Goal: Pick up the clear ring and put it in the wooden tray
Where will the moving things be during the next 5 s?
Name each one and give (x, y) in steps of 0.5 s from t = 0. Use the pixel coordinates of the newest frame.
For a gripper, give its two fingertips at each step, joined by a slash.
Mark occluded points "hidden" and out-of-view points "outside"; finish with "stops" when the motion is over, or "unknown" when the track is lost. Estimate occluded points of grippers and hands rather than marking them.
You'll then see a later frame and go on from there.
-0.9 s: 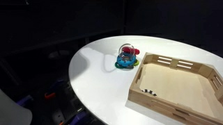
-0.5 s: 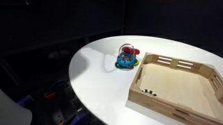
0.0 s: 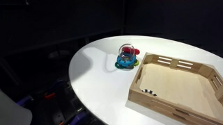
gripper: outside outside (120, 6)/(113, 10) (125, 11)/(117, 14) (125, 12)/(118, 14) (131, 21)/(121, 20) (129, 36)/(120, 33) (128, 43)/(119, 39) (129, 44)/(120, 40) (129, 45)/(119, 42) (126, 48)/(117, 45)

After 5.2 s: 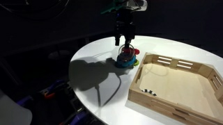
clear ring with beads: (127, 52) (127, 52) (128, 50) (130, 47) (138, 43) (150, 40) (163, 47) (163, 59) (157, 66) (156, 66) (155, 66)
red ring: (131, 51) (131, 51) (132, 51) (134, 51) (134, 51) stops
gripper: (126, 49)/(118, 46) (128, 50)/(120, 47) (127, 52)/(122, 50) (127, 49)/(124, 48) (130, 42)/(128, 42) (145, 40)/(142, 39) (160, 48)/(157, 47) (159, 56)/(156, 55) (158, 52)/(150, 50) (155, 36)/(142, 34) (149, 25)/(134, 24)

